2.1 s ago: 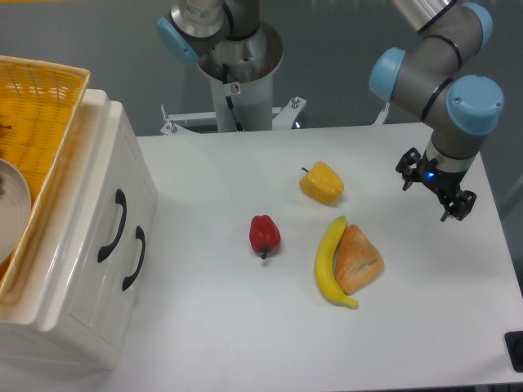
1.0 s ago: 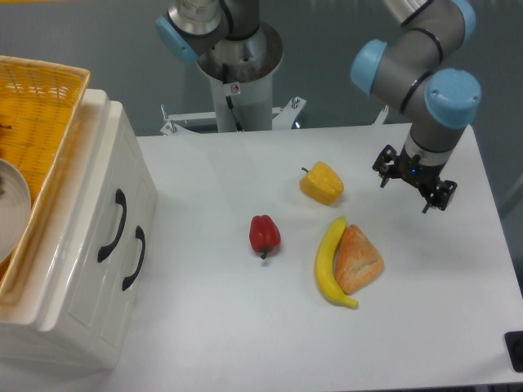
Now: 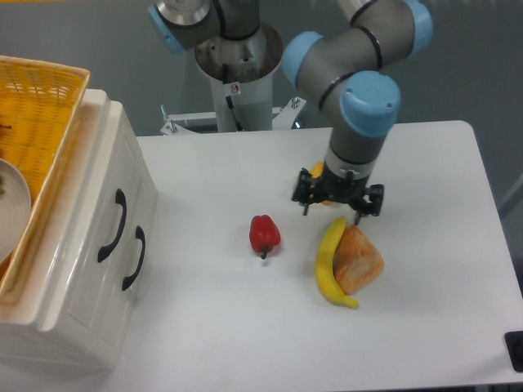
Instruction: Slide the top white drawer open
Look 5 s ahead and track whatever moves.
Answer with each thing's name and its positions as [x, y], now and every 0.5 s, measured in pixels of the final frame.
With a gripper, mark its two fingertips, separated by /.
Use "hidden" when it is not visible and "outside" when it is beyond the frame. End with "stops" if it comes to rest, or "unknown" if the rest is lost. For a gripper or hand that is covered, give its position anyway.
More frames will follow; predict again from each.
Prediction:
gripper: [356, 220]/[309, 212] [300, 230]/[252, 223] [236, 226]/[189, 213] [199, 225]/[150, 211] [177, 224]/[129, 209] [167, 227]/[119, 210] [163, 231]/[115, 215] [162, 231]/[117, 217] [154, 230]/[113, 216] [151, 229]/[116, 217] [149, 227]/[117, 217]

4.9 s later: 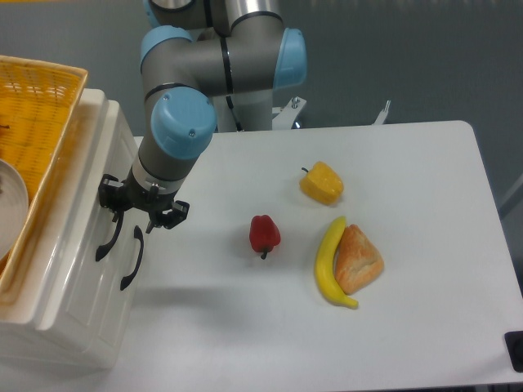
top white drawer: [32, 224] [32, 224] [35, 225] [37, 225] [39, 225] [39, 225] [40, 226] [46, 226] [60, 228] [79, 230] [99, 232]
gripper: [149, 227]/[117, 217] [146, 226]/[116, 216] [141, 226]/[119, 219] [139, 226]/[121, 220] [136, 225]/[123, 221] [133, 225]/[126, 223] [133, 225]/[126, 223] [138, 227]/[131, 224] [153, 229]/[146, 227] [173, 232]/[166, 230] [193, 233]/[186, 232]

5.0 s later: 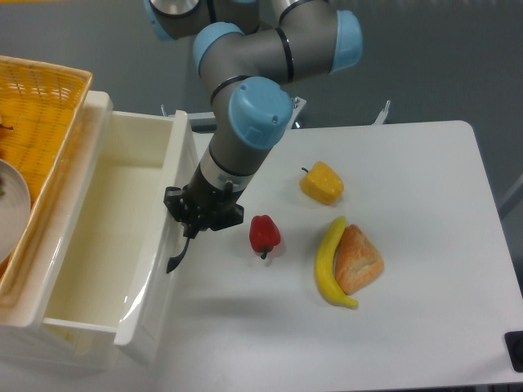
top white drawer: [99, 232] [114, 233] [124, 233] [133, 233] [137, 234] stops
gripper: [193, 233]/[186, 232] [207, 234]/[200, 232] [220, 234]/[214, 232] [227, 234]/[220, 232] [236, 235]/[221, 232] [242, 235]/[223, 231] [261, 235]/[238, 231] [326, 241]/[289, 235] [371, 244]/[325, 242] [403, 234]/[357, 222] [413, 243]/[371, 226]

